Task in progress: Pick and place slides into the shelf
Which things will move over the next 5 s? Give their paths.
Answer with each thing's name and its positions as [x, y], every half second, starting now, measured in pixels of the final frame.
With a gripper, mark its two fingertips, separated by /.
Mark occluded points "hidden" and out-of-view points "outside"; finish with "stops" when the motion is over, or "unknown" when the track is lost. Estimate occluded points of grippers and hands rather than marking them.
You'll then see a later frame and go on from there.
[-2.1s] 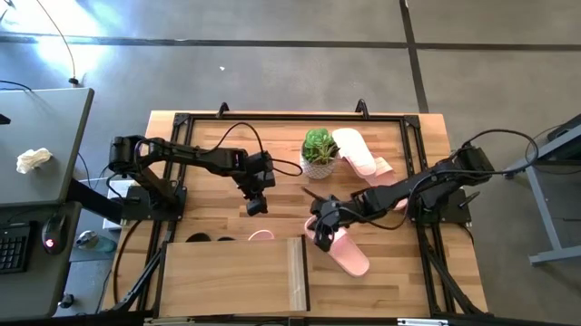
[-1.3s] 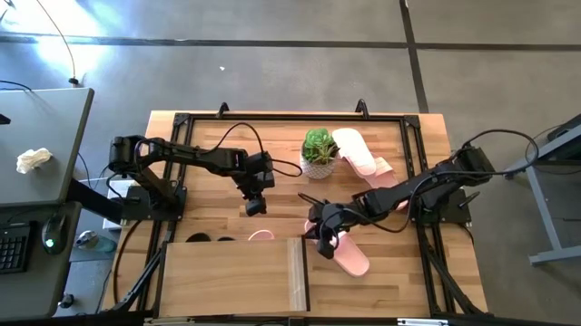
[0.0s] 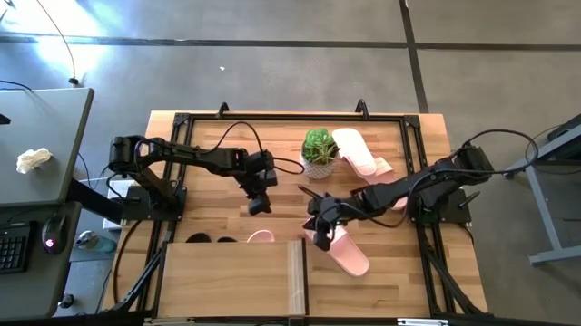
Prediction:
pink slide sandal: [337, 246] [337, 246] [337, 246] [337, 246] [333, 244] [330, 236] [329, 213] [327, 199] [322, 200] [319, 199] [316, 203]
robot's left gripper: [269, 206]/[270, 213] [277, 206]/[277, 213] [275, 213]/[275, 218] [275, 213]/[276, 218] [275, 214]/[276, 219] [279, 214]/[280, 218] [292, 180]/[295, 182] [293, 173]/[296, 173] [292, 174]/[296, 174] [287, 181]/[290, 182] [288, 182]/[290, 182]
robot's right gripper: [304, 229]/[304, 229] [325, 225]/[325, 225] [348, 239]/[348, 239] [342, 245]/[339, 234] [334, 232]/[332, 225] [330, 219]/[330, 219] [337, 187]/[337, 187] [324, 179]/[324, 179] [319, 183]/[319, 183] [317, 185]/[317, 185] [316, 187]/[316, 187]

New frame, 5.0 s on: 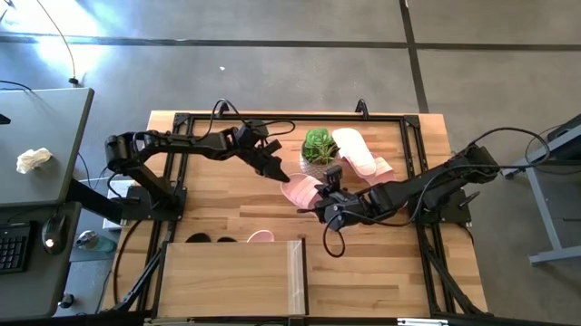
pink slide sandal: [316, 203] [316, 204] [312, 206] [305, 207] [283, 199] [272, 202] [277, 217] [280, 222] [280, 222] [282, 235] [284, 244]
robot's left gripper: [288, 182]/[290, 182] [288, 182]/[289, 182] [289, 181]/[289, 181] [279, 180]/[279, 180] [252, 168]/[252, 168] [255, 174]/[255, 174] [263, 187]/[263, 187] [268, 190]/[268, 190] [270, 188]/[270, 188] [272, 202]/[272, 202] [277, 212]/[277, 212]
robot's right gripper: [316, 187]/[316, 187] [315, 191]/[315, 191] [320, 204]/[320, 193] [348, 206]/[350, 193] [350, 204]/[351, 193] [350, 204]/[351, 193] [350, 205]/[352, 195] stops

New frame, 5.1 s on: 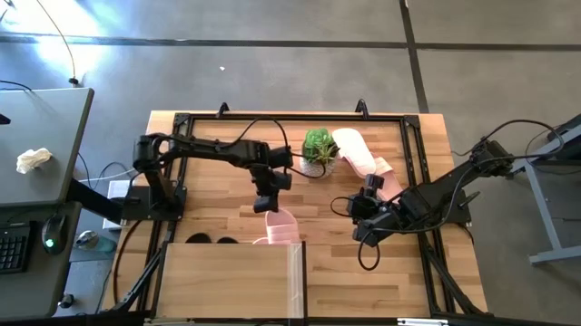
pink slide sandal: [258, 275] [255, 279] [252, 284] stops
robot's left gripper: [276, 215]/[276, 215] [275, 224]/[275, 225] [275, 221]/[274, 225] [278, 204]/[275, 217] [268, 207]/[266, 217] [264, 198]/[268, 204] [264, 209]/[269, 214] [268, 219]/[272, 225] [268, 222]/[272, 228] [274, 224]/[275, 225] [279, 219]/[279, 220]

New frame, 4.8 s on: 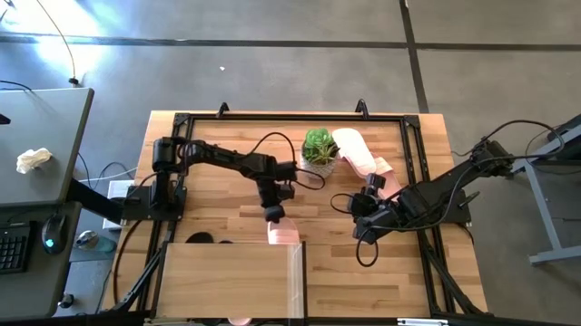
robot's left gripper: [277, 222]/[277, 222] [278, 212]/[278, 213] [277, 209]/[276, 210] [281, 214]/[281, 215] [282, 222]/[282, 222] [280, 229]/[280, 230] [282, 237]/[281, 237] [282, 230]/[281, 231] [282, 218]/[281, 219] [283, 211]/[282, 214] [282, 205]/[280, 214]
robot's right gripper: [349, 208]/[352, 198] [348, 207]/[352, 197] [348, 206]/[351, 196] [348, 206]/[351, 196] [345, 211]/[348, 201] [339, 223]/[341, 213] stops

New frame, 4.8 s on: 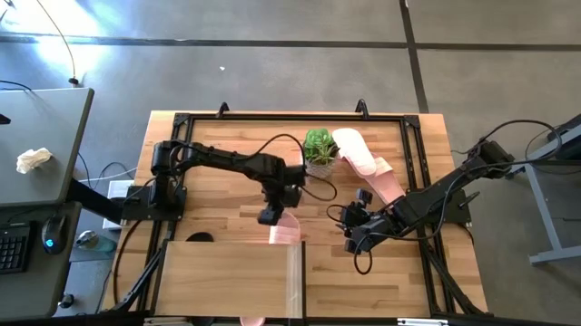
pink slide sandal: [282, 249] [283, 249] [283, 249] [283, 252] [283, 255] [283, 266] stops
robot's left gripper: [281, 212]/[279, 217] [282, 190]/[281, 203] [281, 200]/[285, 205] [284, 206]/[285, 207] [285, 219]/[285, 219] [284, 229]/[284, 229] [283, 232]/[283, 232] [286, 220]/[286, 220] [283, 204]/[283, 205] [273, 196]/[273, 196] [267, 182]/[267, 182]

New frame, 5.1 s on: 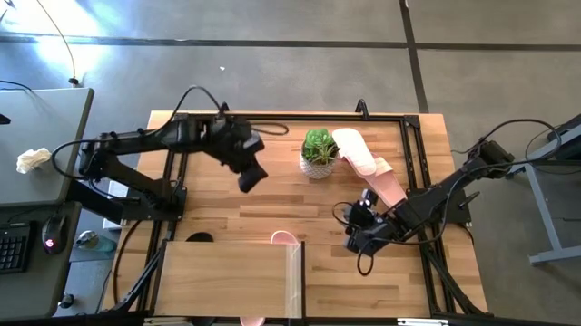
robot's left gripper: [267, 176]/[267, 176] [269, 144]/[269, 145] [261, 131]/[261, 131] [252, 150]/[252, 150] [214, 175]/[214, 175] [219, 207]/[219, 207] [217, 219]/[217, 219] [215, 225]/[215, 225] [210, 233]/[210, 233] stops

